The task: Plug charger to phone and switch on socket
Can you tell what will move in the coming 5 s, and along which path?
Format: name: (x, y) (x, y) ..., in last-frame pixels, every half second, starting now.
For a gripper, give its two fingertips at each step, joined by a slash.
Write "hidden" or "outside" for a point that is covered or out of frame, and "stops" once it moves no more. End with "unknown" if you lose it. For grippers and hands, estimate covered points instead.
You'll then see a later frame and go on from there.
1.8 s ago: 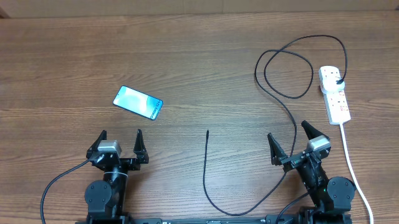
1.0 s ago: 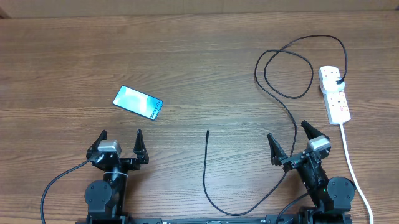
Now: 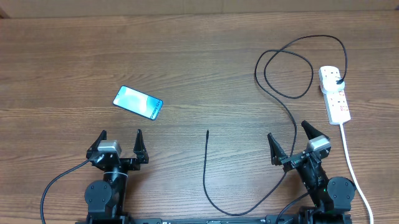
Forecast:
robot's left gripper: (106, 132)/(139, 131) (106, 132)/(139, 131) (106, 132)/(139, 131) (106, 131)/(138, 130) (106, 131)/(138, 129) (106, 131)/(138, 129) (106, 132)/(138, 130) (102, 133)/(135, 130) (102, 130)/(135, 126) (99, 111)/(132, 105) (103, 105)/(135, 97)

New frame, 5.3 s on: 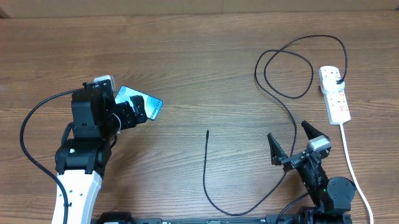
robot's left gripper: (111, 107)/(141, 100) (109, 110)/(136, 93) (112, 104)/(137, 83) (116, 111)/(135, 84) (119, 109)/(136, 83) (125, 111)/(138, 86) (126, 107)/(139, 82) (131, 111)/(144, 87) (133, 116)/(144, 92) (136, 120)/(146, 96) (133, 118)/(143, 94)

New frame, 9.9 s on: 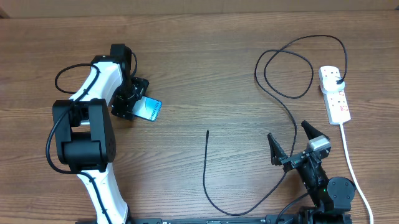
blue-screen smartphone: (137, 105) (137, 105) (137, 106) (137, 106) (137, 106) (137, 106) (138, 106) (145, 97) (153, 89) (167, 85) (178, 82)
robot's left gripper: (132, 120)/(143, 96) (132, 120)/(143, 96) (134, 117)/(143, 99) (134, 117)/(142, 99) (134, 116)/(142, 99) (134, 116)/(143, 99) (134, 114)/(144, 97) (136, 106)/(146, 89) (153, 98)/(161, 80) (169, 94)/(176, 73) (178, 92)/(183, 70)

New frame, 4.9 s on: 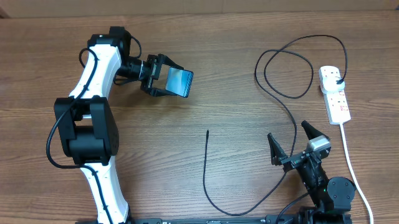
blue-screen smartphone: (177, 82) (181, 83) (182, 83) (182, 83) (182, 83) (182, 83) (182, 83) (182, 83) (178, 88) (172, 95) (163, 100)
robot's left gripper: (177, 91)/(182, 69) (180, 94)/(184, 71) (180, 94)/(184, 71) (181, 94)/(185, 71) (181, 94)/(185, 71) (181, 94)/(185, 71) (181, 94)/(185, 71) (181, 94)/(185, 71) (180, 95)/(184, 71) (173, 103)/(180, 82) (160, 111)/(171, 92)

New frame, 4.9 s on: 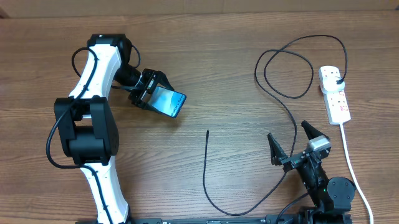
blue-screen smartphone: (163, 100) (160, 100) (160, 100) (160, 100) (160, 100) (161, 100) (171, 101) (187, 103) (198, 105) (206, 107) (211, 108)
robot's left gripper: (162, 110)/(172, 91) (158, 110)/(170, 92) (158, 110)/(170, 92) (158, 110)/(170, 92) (158, 110)/(170, 91) (159, 109)/(170, 91) (168, 112)/(179, 94) (186, 112)/(197, 94) (198, 115)/(209, 96) (209, 116)/(220, 97) (213, 117)/(224, 98)
robot's right gripper: (271, 134)/(302, 122) (272, 133)/(304, 120) (278, 128)/(309, 118) (278, 111)/(308, 102) (263, 84)/(280, 83) (252, 79)/(259, 94) (220, 96)/(231, 109) (207, 105)/(222, 115) (207, 105)/(222, 118) (211, 107)/(226, 119) (216, 109)/(226, 117)

